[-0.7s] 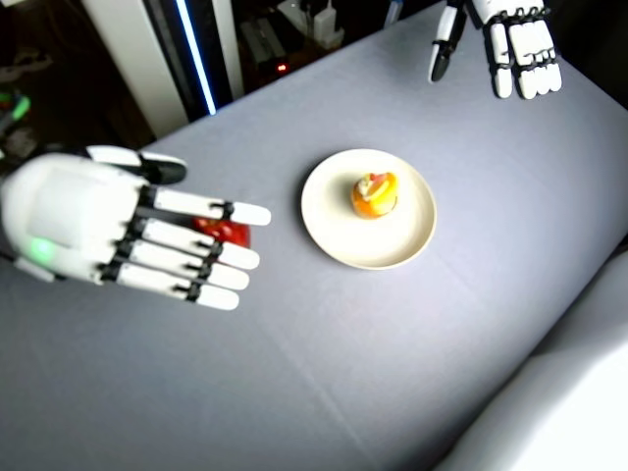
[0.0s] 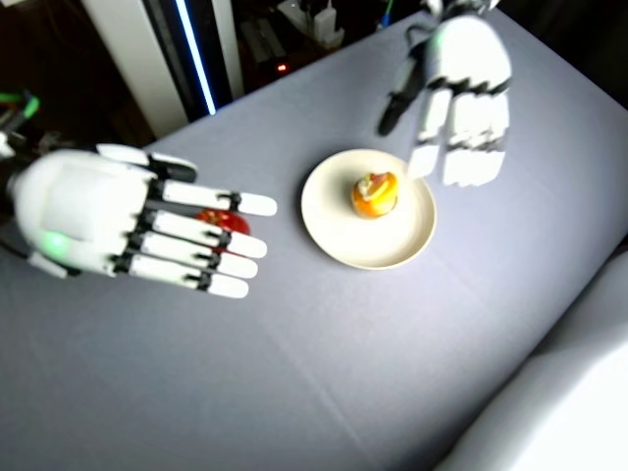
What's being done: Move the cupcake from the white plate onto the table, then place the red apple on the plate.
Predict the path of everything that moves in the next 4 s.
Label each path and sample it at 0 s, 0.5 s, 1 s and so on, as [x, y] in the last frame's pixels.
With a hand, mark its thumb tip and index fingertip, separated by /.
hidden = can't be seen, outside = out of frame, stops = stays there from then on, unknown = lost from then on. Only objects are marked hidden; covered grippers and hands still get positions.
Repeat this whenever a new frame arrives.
orange cupcake: [375, 194] [377, 193] [386, 178] [414, 140] [434, 119] [430, 123] stops
red apple: [222, 232] [222, 232] [222, 232] [222, 232] [222, 232] [222, 232] [249, 229] [296, 225] [342, 221]
left white robot hand: [194, 175]/[275, 207] [202, 177]/[282, 206] [207, 181]/[285, 208] [209, 184]/[285, 213] [202, 176]/[282, 205] [197, 195]/[271, 217] [230, 202]/[303, 210] [282, 183]/[366, 173] [334, 164]/[429, 136]
right white robot hand: [383, 133]/[414, 177] [372, 162]/[399, 208] [373, 167]/[398, 210] [398, 134]/[424, 169] [417, 113]/[444, 146] [406, 110]/[447, 148] [399, 97]/[456, 129] [396, 81]/[464, 97] [393, 64]/[472, 66]

